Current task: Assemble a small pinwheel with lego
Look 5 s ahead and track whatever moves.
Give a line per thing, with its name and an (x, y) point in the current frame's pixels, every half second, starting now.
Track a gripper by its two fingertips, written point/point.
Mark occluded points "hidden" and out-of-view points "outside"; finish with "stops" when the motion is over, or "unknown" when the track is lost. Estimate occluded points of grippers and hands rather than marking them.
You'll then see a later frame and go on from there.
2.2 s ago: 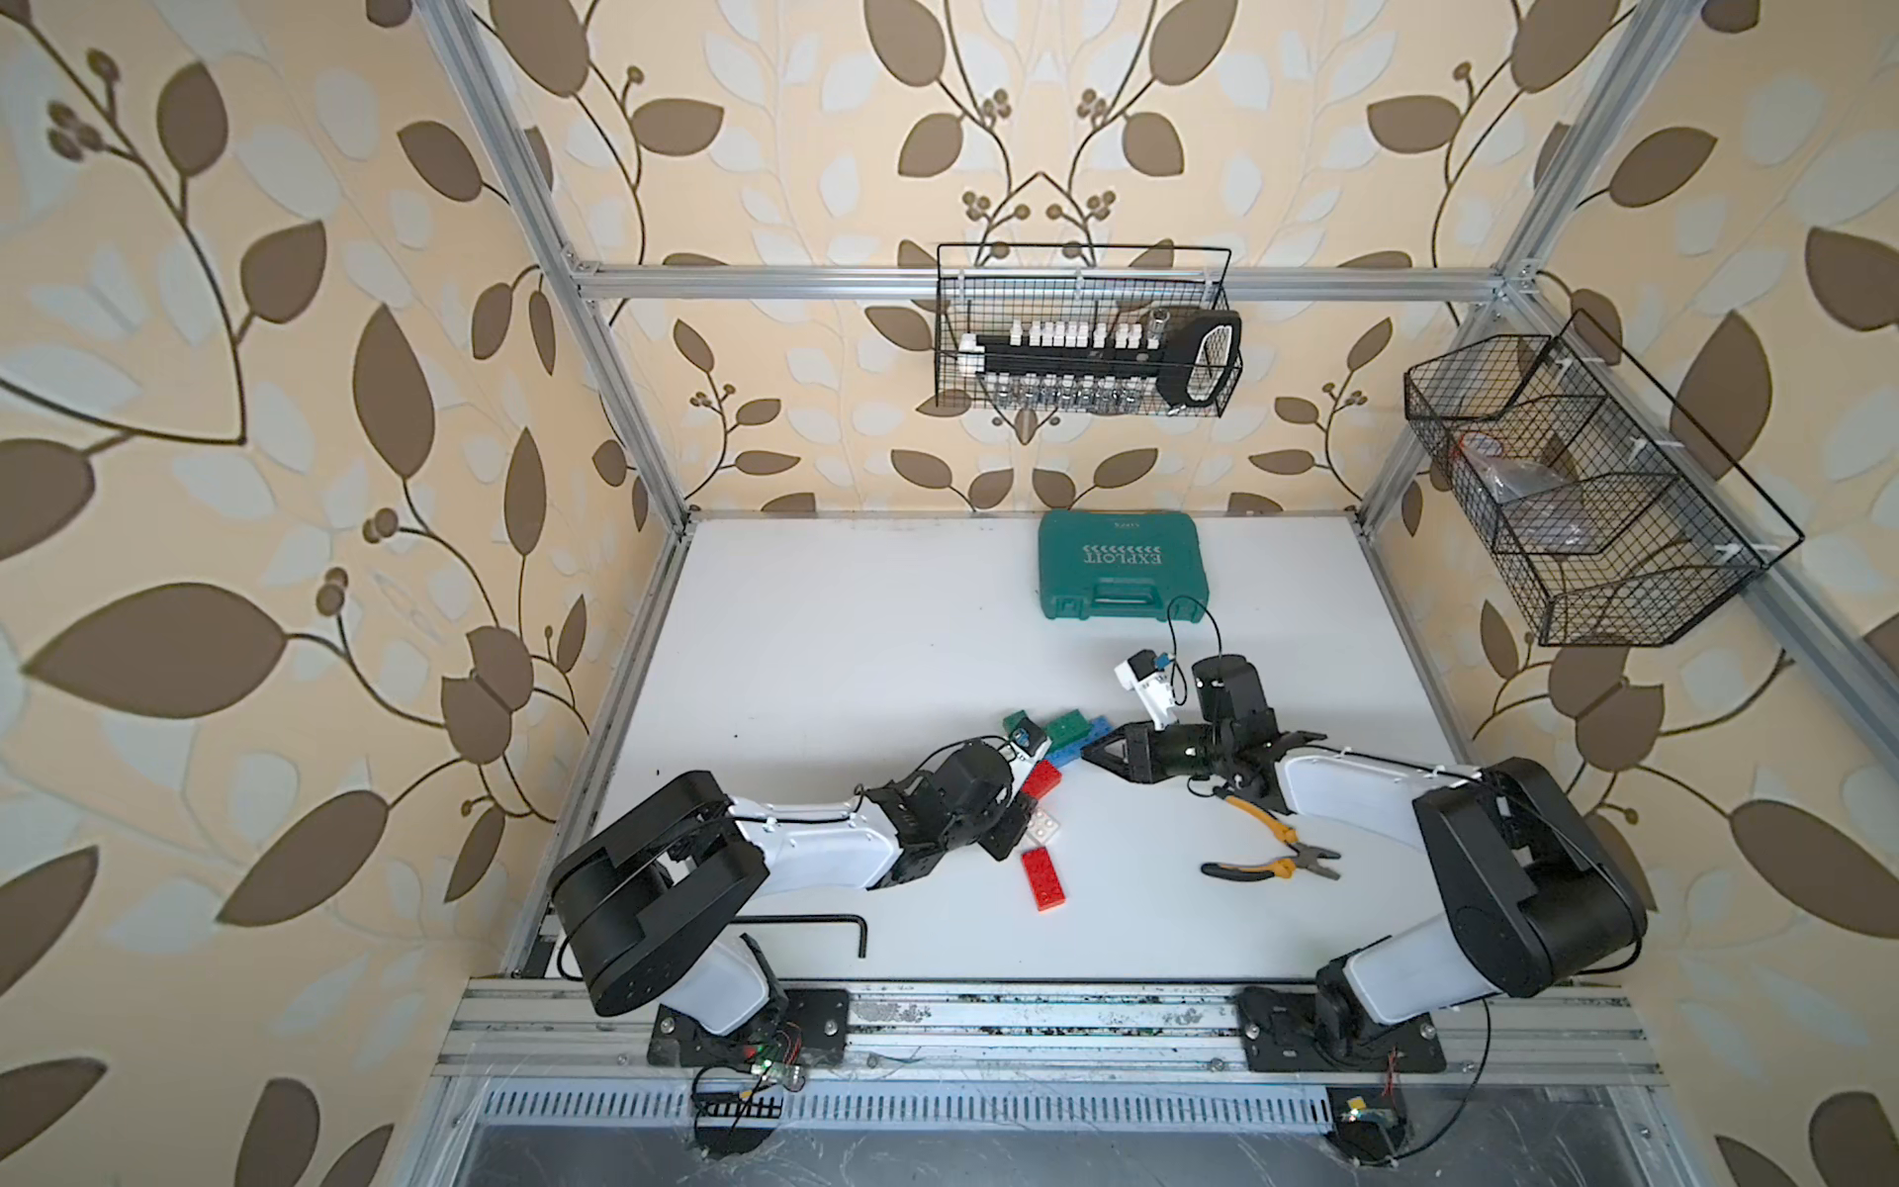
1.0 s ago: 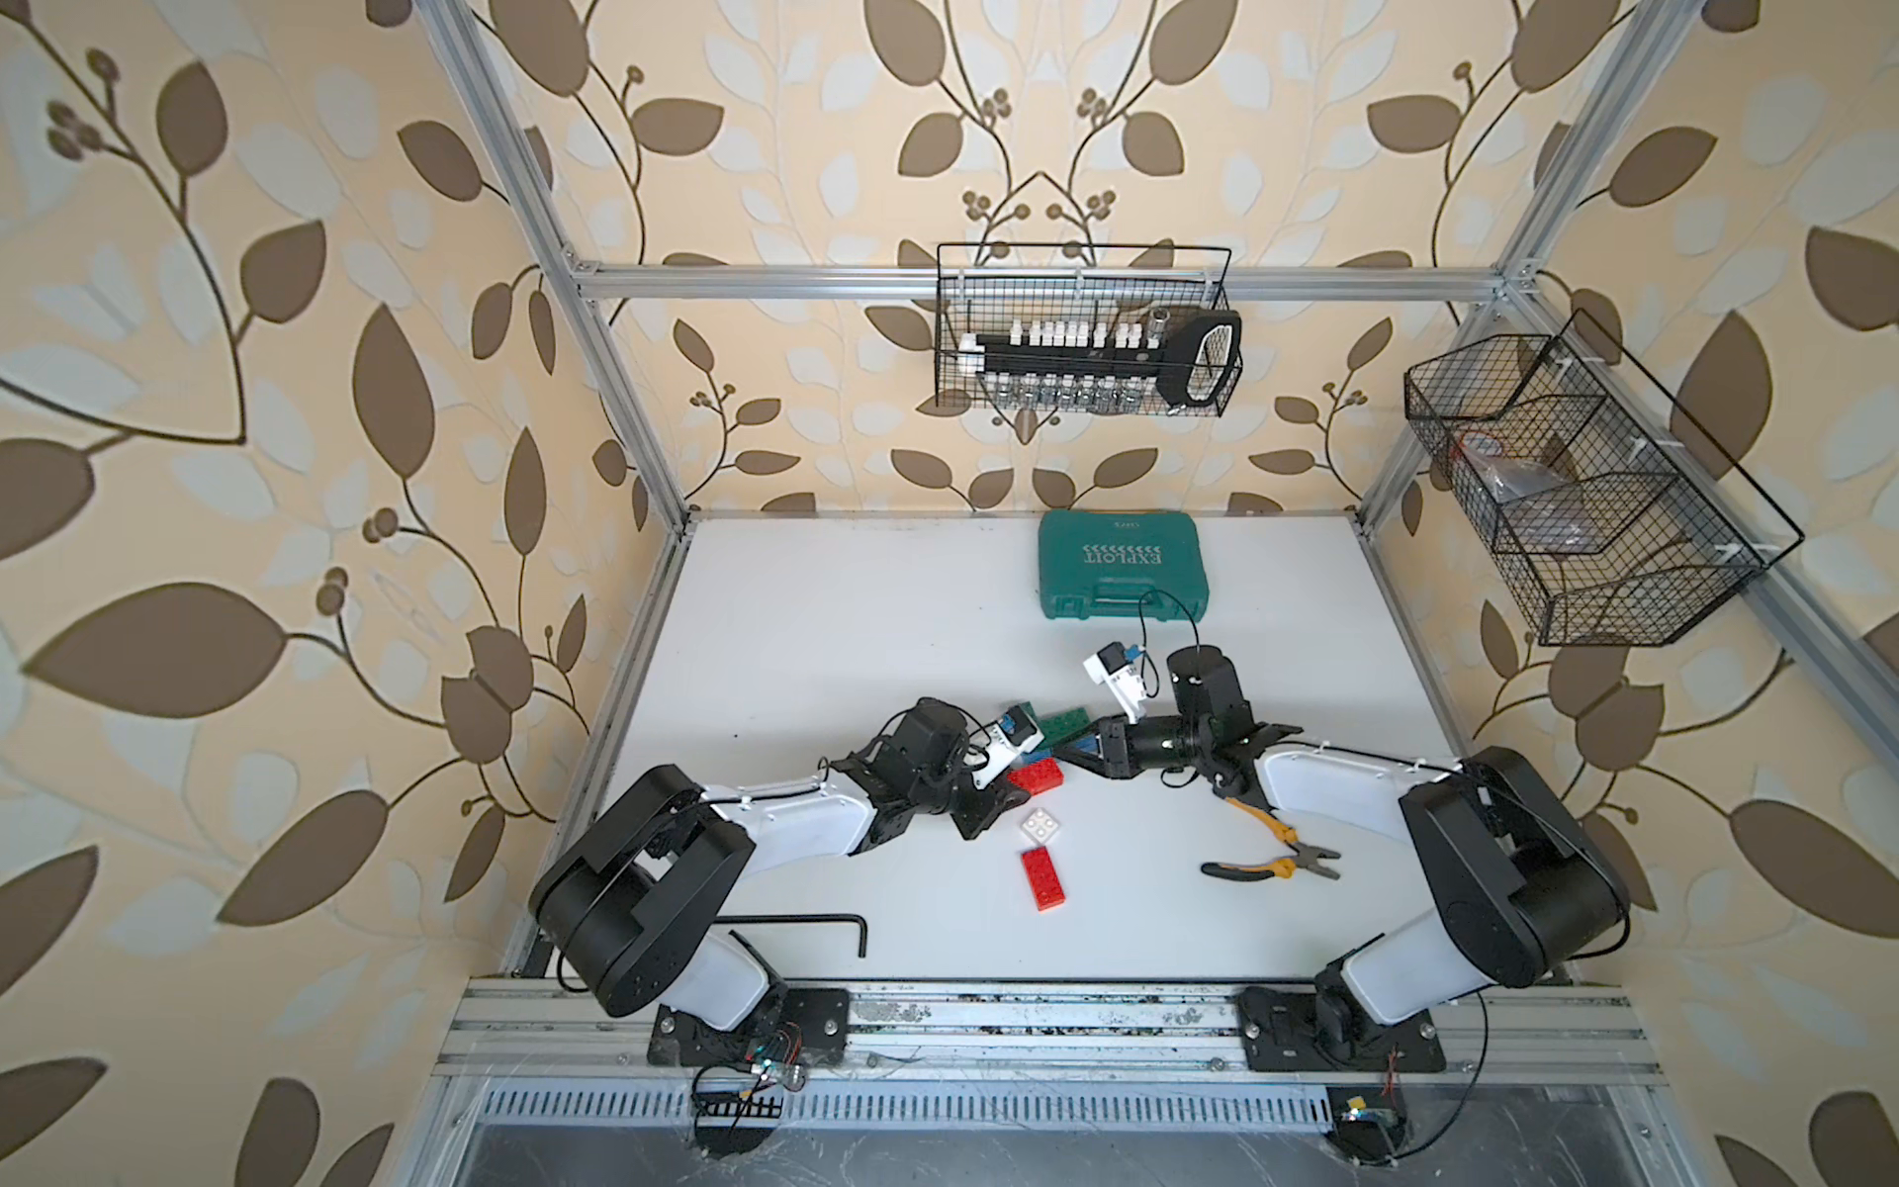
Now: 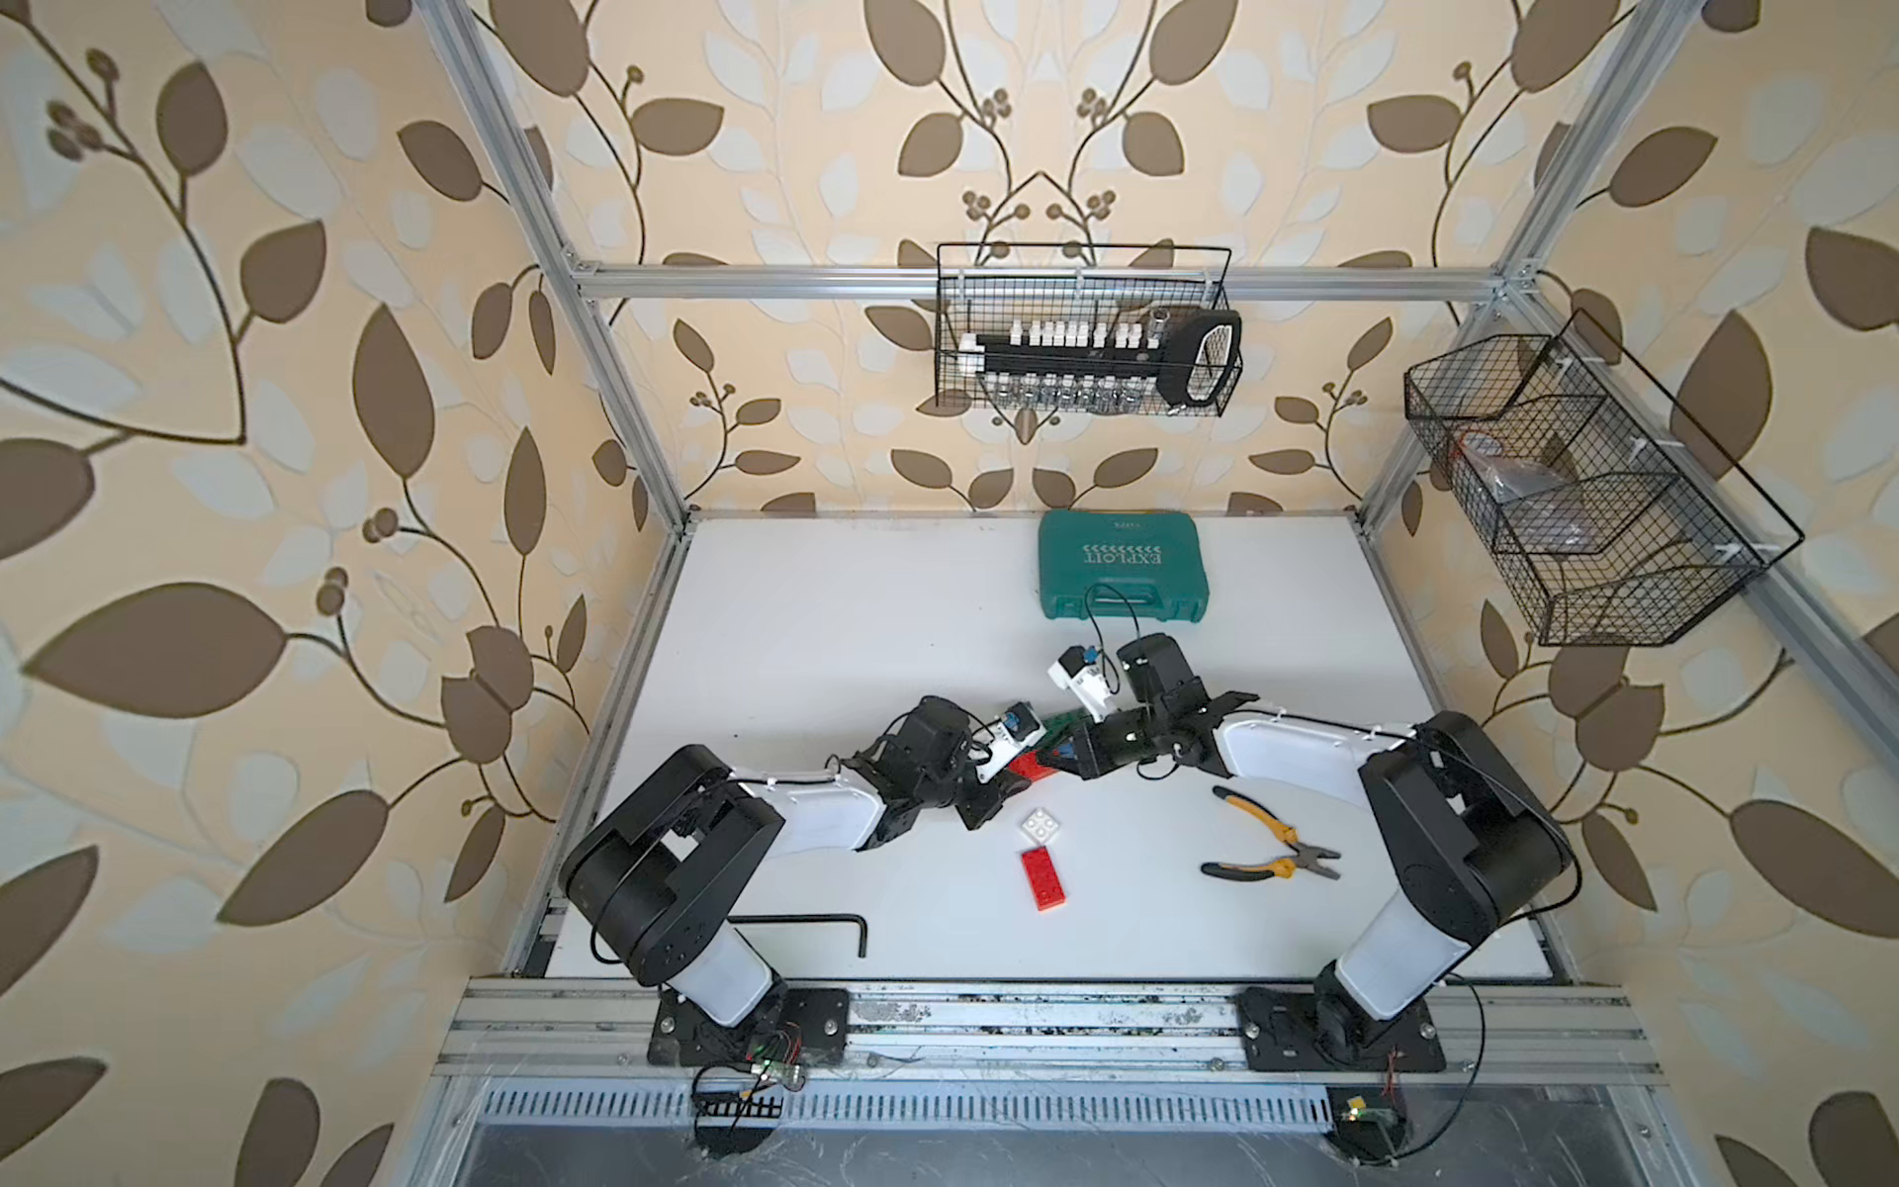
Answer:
blue lego brick: (1077, 739) (1076, 738) (1075, 736) (1072, 733) (1067, 728) (1062, 719) (1059, 712) stops
green lego brick: (1059, 727) (1058, 727) (1057, 727) (1054, 724) (1049, 719) (1044, 707) stops
robot's left gripper: (1016, 765)/(1028, 784) (1016, 769)/(1026, 788) (1015, 761)/(1026, 780) (1012, 762)/(1022, 782) (1007, 760)/(1018, 779) (1005, 753)/(1017, 770) (1003, 749)/(1020, 770) (1006, 732)/(1047, 787) (949, 680)/(1011, 695) (935, 726)/(993, 710) (948, 794)/(996, 759)
robot's right gripper: (1038, 758)/(1042, 756) (1041, 760)/(1044, 759) (1041, 757)/(1044, 756) (1034, 755)/(1038, 754) (1030, 751)/(1032, 750) (1026, 741)/(1029, 740) (1025, 736)/(1027, 735) (1023, 732)/(1025, 732) (1020, 734)/(1023, 733) (1030, 733)/(1053, 725) (1050, 908)/(1085, 878)

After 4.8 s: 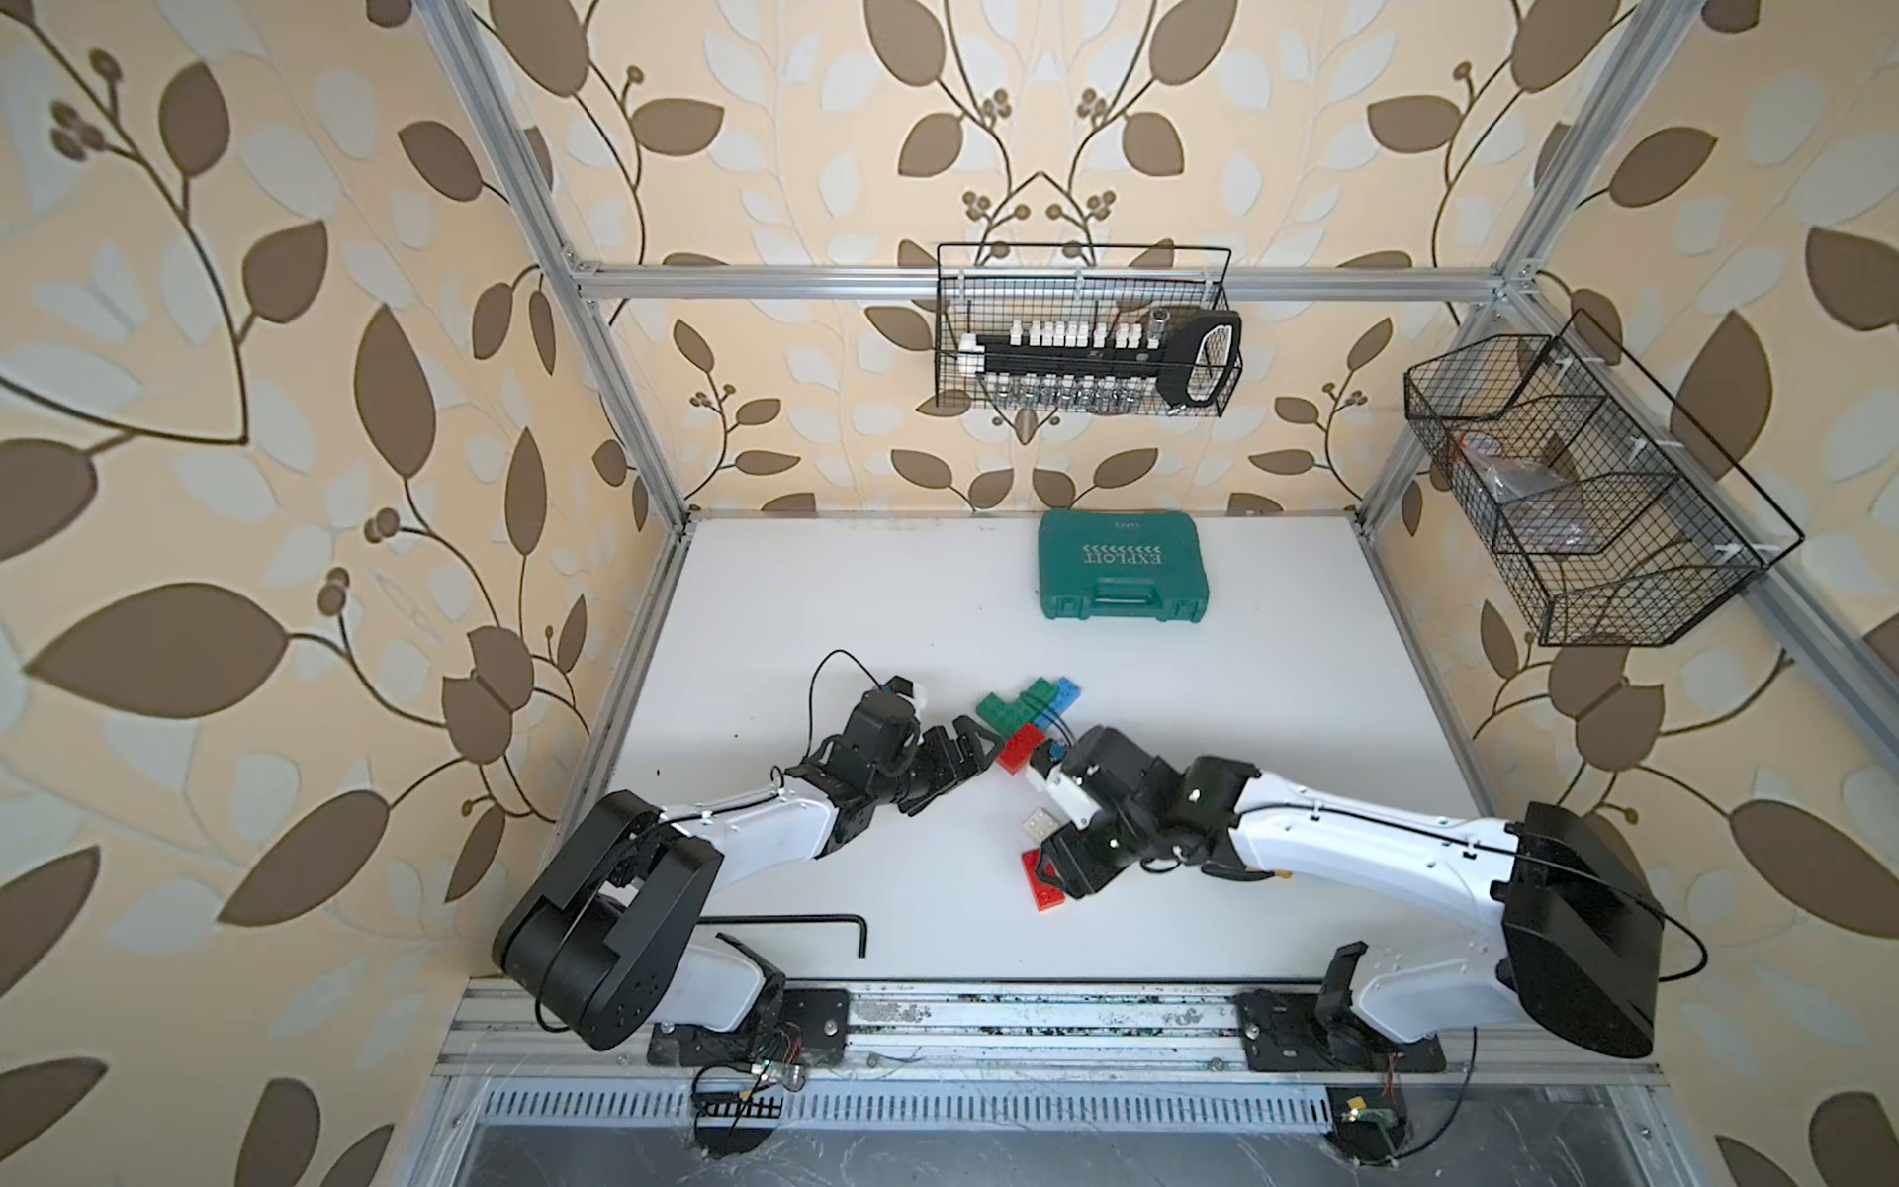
red lego brick: (1041, 875) (1041, 875) (1041, 875) (1037, 873) (1045, 832) (1066, 748) (1057, 723) stops
robot's left gripper: (952, 775)/(1001, 743) (945, 802)/(993, 766) (957, 805)/(1008, 772) (954, 802)/(1006, 770) (950, 799)/(1004, 767) (965, 757)/(1017, 723) (973, 742)/(1026, 712) (980, 740)/(1034, 712) stops
robot's right gripper: (1040, 872)/(1073, 847) (1033, 928)/(1067, 891) (1033, 909)/(1062, 882) (1022, 902)/(1050, 877) (1038, 872)/(1054, 858) (1075, 752)/(1091, 744) (1049, 733)/(1063, 723) stops

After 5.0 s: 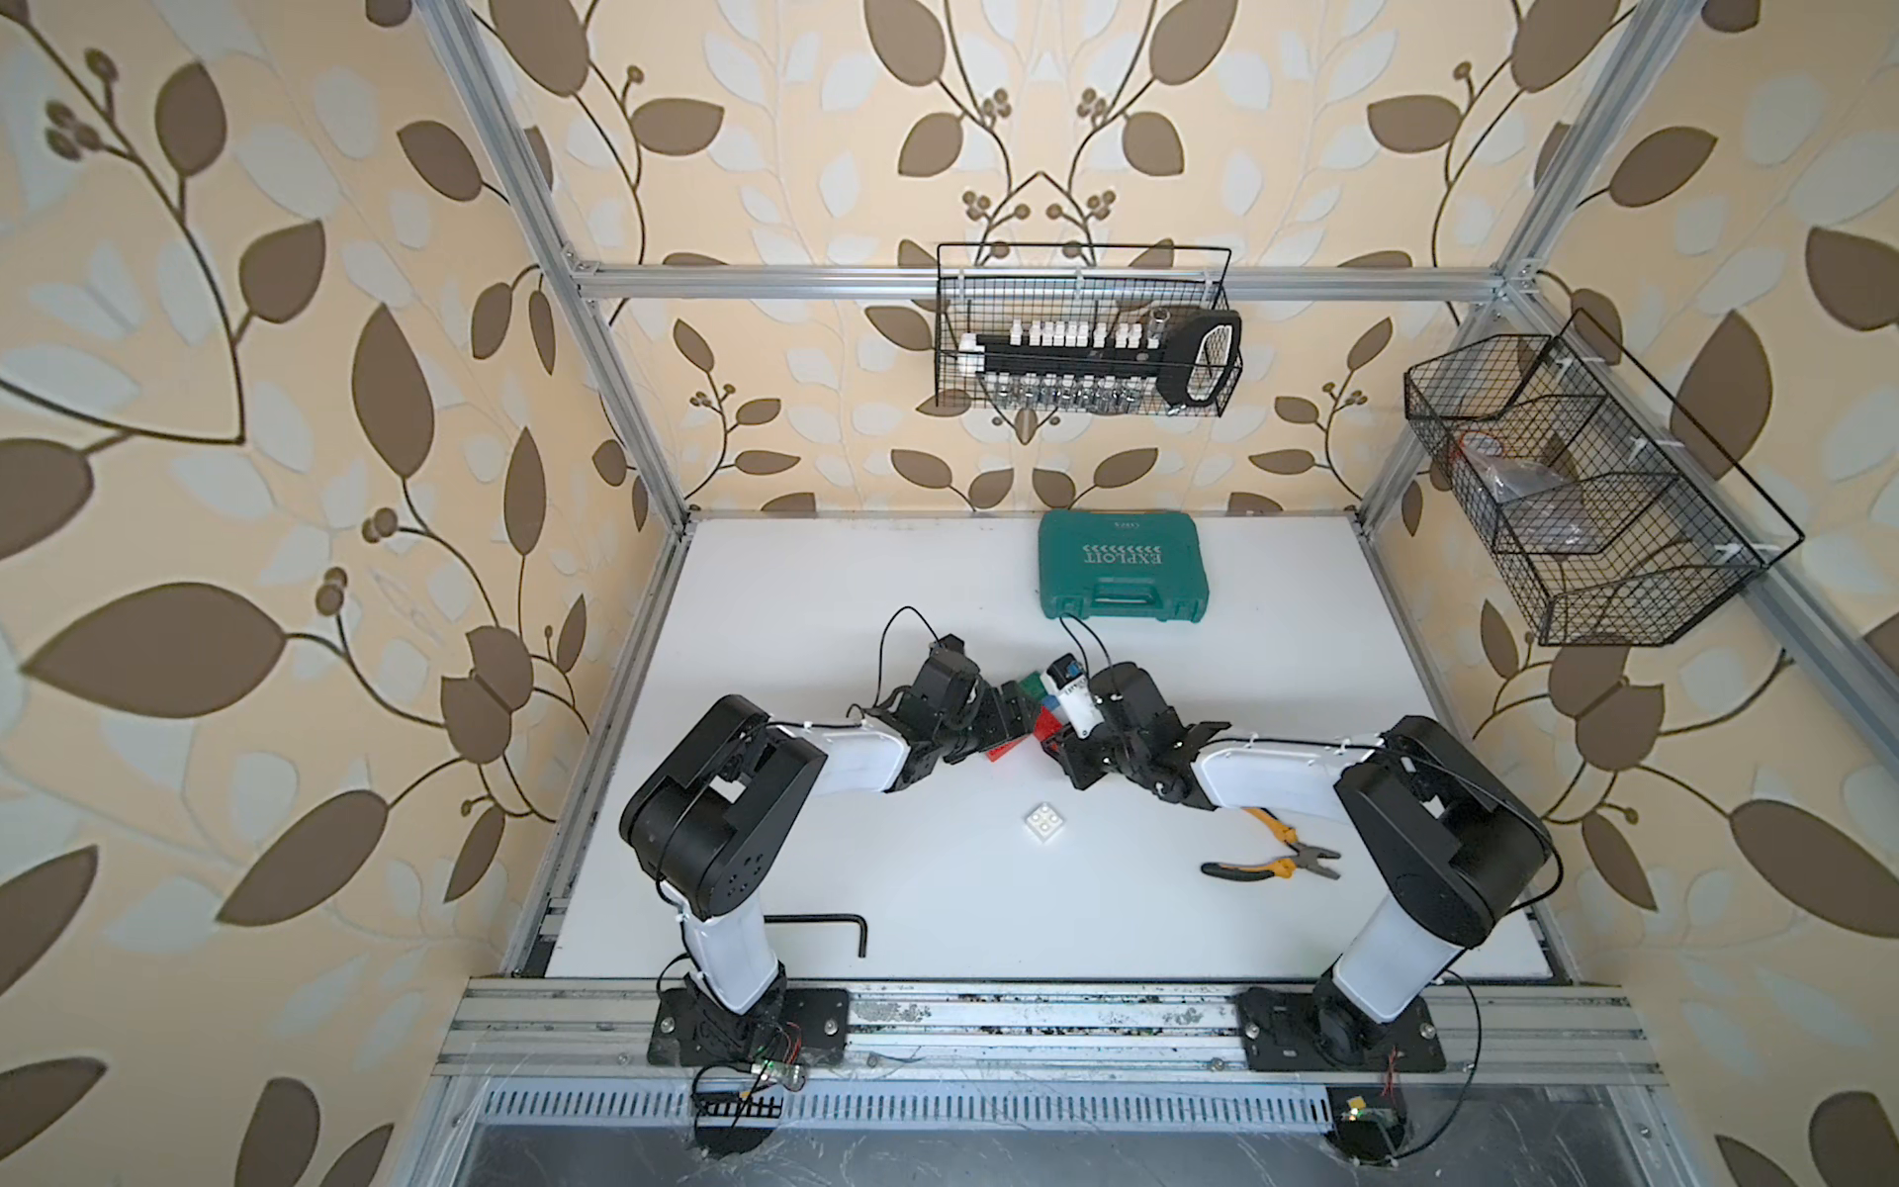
small white lego brick: (1044, 822) (1044, 822) (1044, 822) (1044, 822) (1044, 822) (1044, 822) (1044, 822) (1032, 715) hidden hidden hidden
robot's left gripper: (988, 731)/(1038, 710) (986, 731)/(1038, 711) (983, 729)/(1029, 713) (991, 721)/(1032, 708) (961, 736)/(1023, 717) (937, 794)/(990, 761) (928, 803)/(981, 771) (944, 740)/(989, 702) stops
robot's right gripper: (1046, 744)/(1060, 734) (1042, 740)/(1056, 731) (1034, 735)/(1048, 726) (1041, 731)/(1055, 721) (1034, 740)/(1064, 721) (1028, 804)/(1056, 775) (1033, 836)/(1044, 821) (1022, 719)/(1037, 709) (1011, 704)/(1025, 695) (1005, 699)/(1019, 690) (997, 696)/(1011, 687)

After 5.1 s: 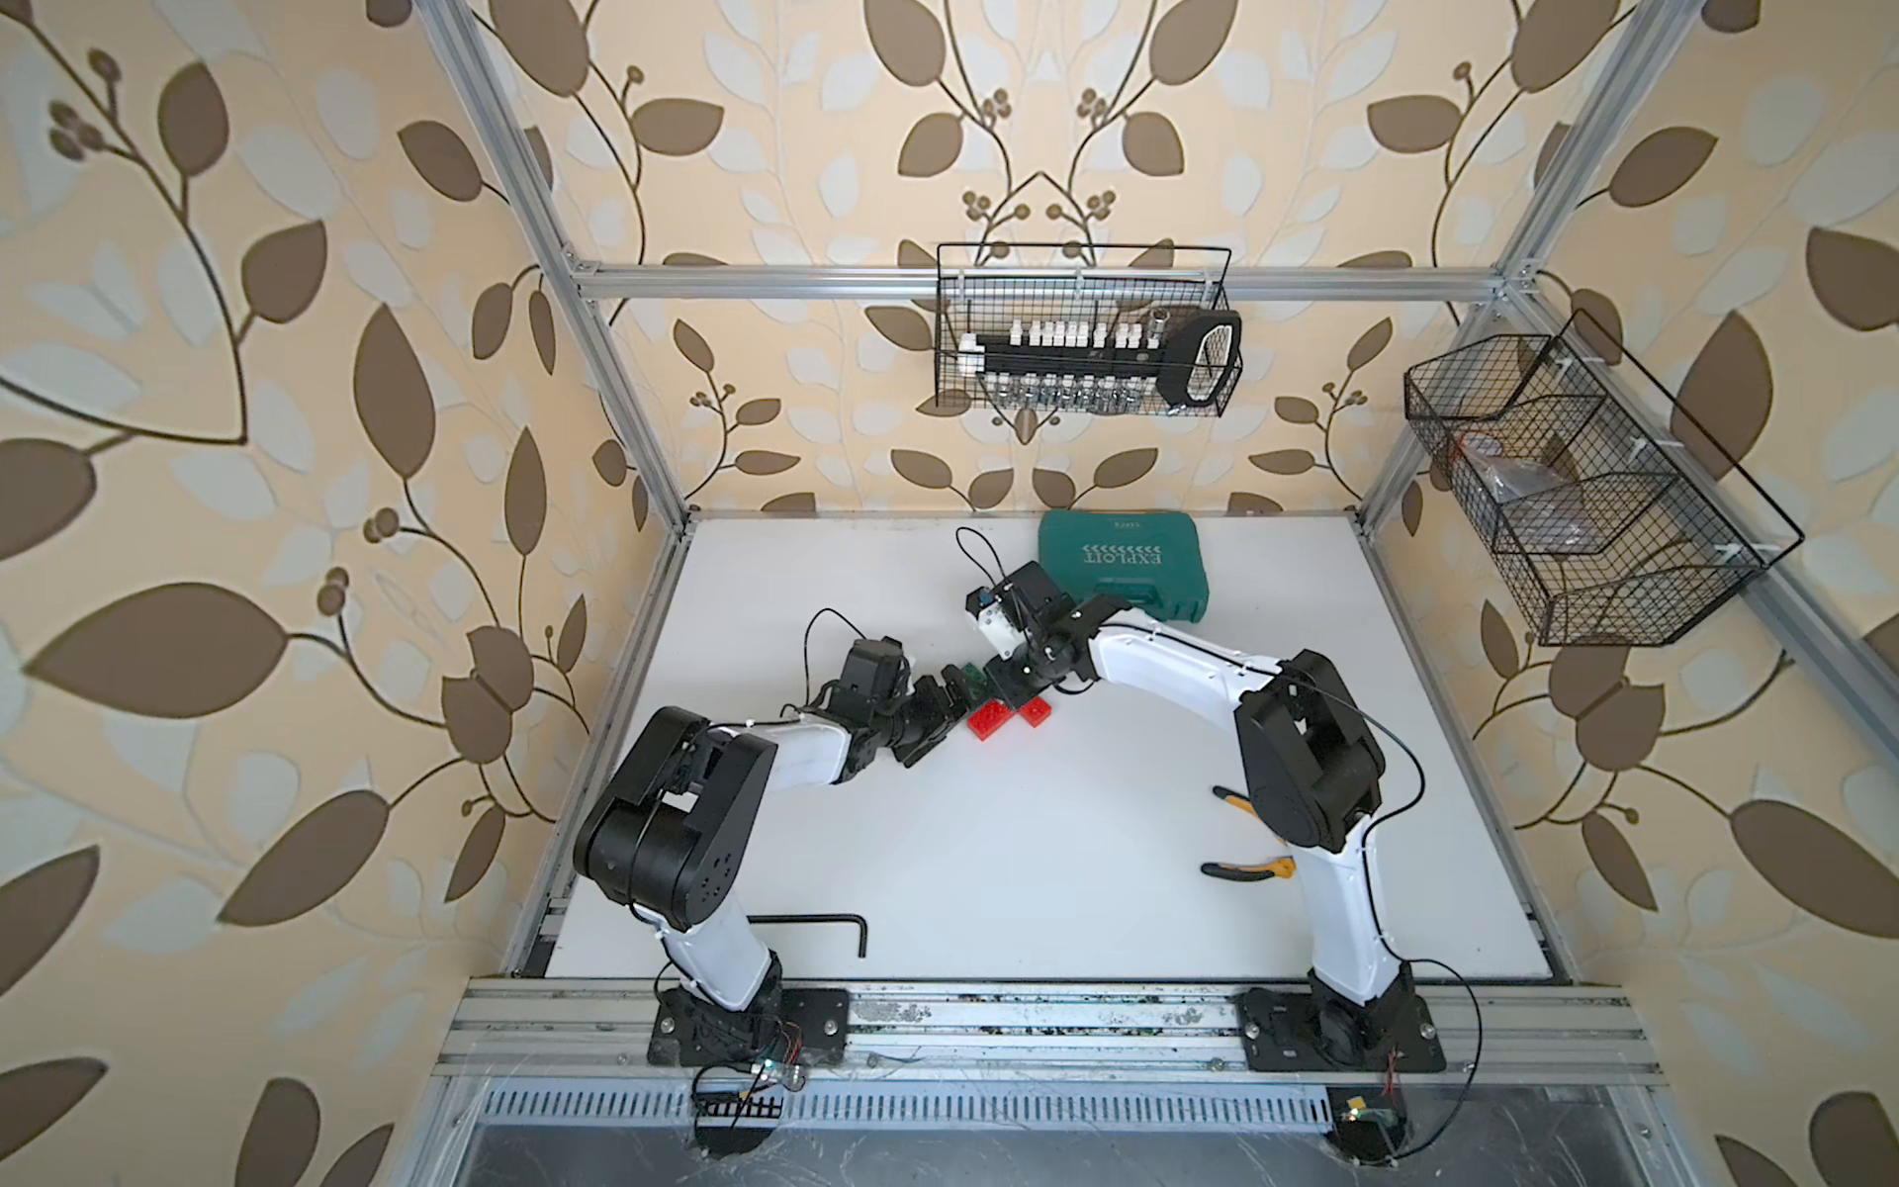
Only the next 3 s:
red lego brick: (1030, 706) (1036, 715) (1036, 718) (1032, 721) (1009, 745) stops
blue lego brick: (1036, 677) (1039, 685) (1041, 688) (1042, 699) (1044, 772) stops
green lego brick: (976, 685) (982, 694) (982, 697) (990, 698) (1045, 703) stops
green lego brick: (1009, 677) (1015, 683) (1018, 685) (1021, 692) (1047, 739) stops
robot's left gripper: (945, 732)/(988, 694) (923, 731)/(970, 694) (913, 719)/(965, 686) (913, 719)/(964, 687) (911, 716)/(963, 684) (769, 642)/(843, 636) (729, 689)/(802, 682)
robot's right gripper: (995, 694)/(1008, 685) (992, 704)/(1015, 690) (1011, 665)/(1037, 655) (1009, 660)/(1025, 654) (1066, 742)/(1083, 739) (1188, 662)/(1255, 649) (1217, 684)/(1282, 679)

